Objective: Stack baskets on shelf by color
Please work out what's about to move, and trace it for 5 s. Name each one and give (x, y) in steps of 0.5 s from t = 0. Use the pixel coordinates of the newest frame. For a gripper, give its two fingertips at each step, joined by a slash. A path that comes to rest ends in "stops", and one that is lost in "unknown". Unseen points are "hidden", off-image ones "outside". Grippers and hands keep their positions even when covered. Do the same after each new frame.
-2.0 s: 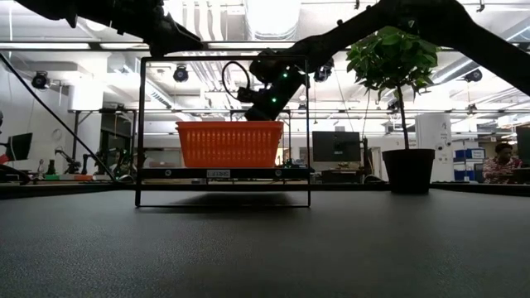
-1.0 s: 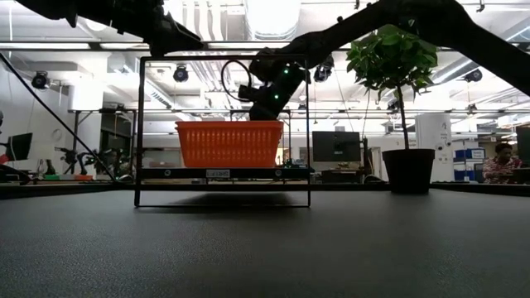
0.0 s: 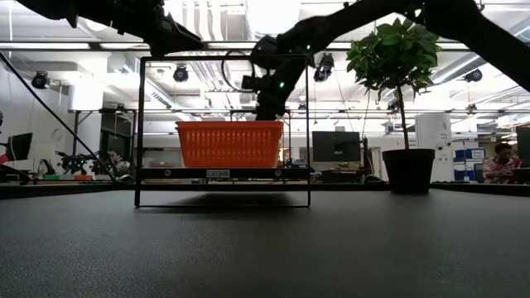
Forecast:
left gripper: (208, 47)/(201, 41) (193, 87)/(194, 79) (186, 130)/(198, 122) (168, 147)/(201, 138) (165, 147)/(199, 139) (161, 147)/(197, 141) (186, 84)/(190, 80) (181, 20)/(178, 16) (175, 1)/(171, 1) stops
right gripper: (263, 142)/(268, 142) (283, 130)/(287, 127) (286, 151)/(289, 148) (281, 156)/(284, 153) (281, 155)/(283, 152) (280, 154)/(282, 151) (296, 120)/(299, 117) (351, 84)/(360, 80) (427, 33)/(433, 29) outside outside

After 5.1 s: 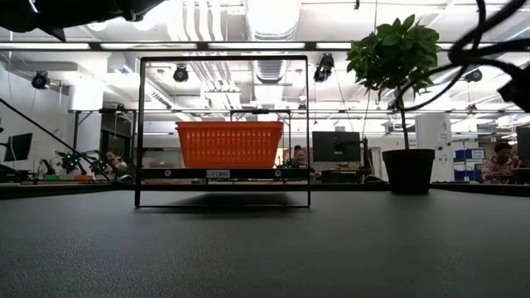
orange plastic basket: hidden hidden (479, 98) (397, 87) (296, 74) (267, 77) (253, 72) (258, 84) (234, 103) stops
right gripper: outside outside (479, 90)/(484, 85) (397, 81)/(402, 76) (295, 70)/(299, 65) (267, 70)/(272, 66) (253, 65)/(258, 60) (258, 79)/(263, 75) (251, 79)/(282, 62) (250, 59)/(281, 48) (233, 73)/(267, 67)

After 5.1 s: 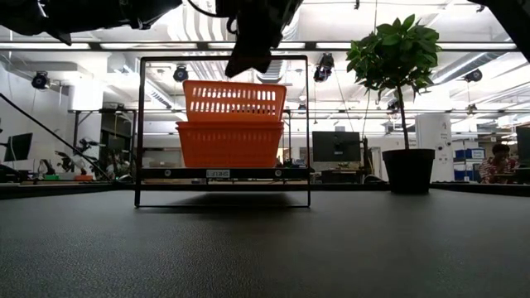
orange plastic basket: (234, 103) (234, 118) (234, 132) (234, 138) stops
right gripper: (229, 77)/(263, 72) (221, 82)/(259, 78) (214, 88)/(255, 83) (222, 74)/(265, 76) (240, 47)/(284, 60) (265, 24)/(307, 45) (309, 13)/(346, 35) (320, 0)/(373, 21) (318, 12)/(371, 30) (318, 17)/(372, 34) (319, 19)/(373, 36)

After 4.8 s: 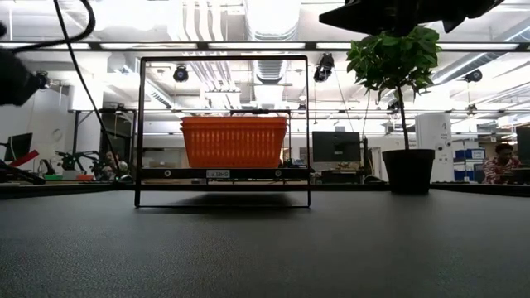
red plastic basket: hidden hidden (12, 38) hidden (224, 22) (233, 111) (234, 115) (236, 120) hidden hidden hidden
left gripper: outside outside outside outside (222, 10)/(226, 6) (231, 108)/(234, 106) (232, 113)/(235, 110) (232, 118)/(236, 115) (233, 121)/(238, 117) (229, 92)/(233, 88) (222, 75)/(226, 71)
right gripper: (319, 19)/(373, 36) (319, 20)/(373, 36) (319, 20)/(373, 36) (320, 23)/(373, 37) (336, 33)/(389, 42) (351, 42)/(403, 46) (351, 43)/(403, 47) (350, 44)/(402, 47) (350, 44)/(402, 48) (348, 50)/(392, 51) (342, 57)/(378, 56)

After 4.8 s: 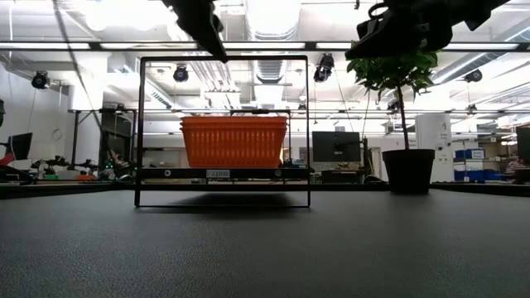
left gripper: (224, 63)/(228, 59) (219, 94)/(223, 90) (213, 125)/(219, 121) (215, 125)/(220, 123) (200, 85)/(203, 82) (176, 60)/(177, 56) (154, 56)/(154, 51) (160, 69)/(159, 64) (165, 96)/(165, 91) (166, 125)/(168, 121) (161, 158)/(164, 154)
right gripper: (345, 56)/(383, 55) (338, 58)/(370, 57) (330, 60)/(357, 59) (327, 62)/(349, 62) (348, 73)/(362, 81) (383, 62)/(398, 81) (418, 33)/(441, 61) (412, 56)/(435, 94) (410, 68)/(423, 85) (408, 77)/(415, 81) (405, 80)/(412, 84)

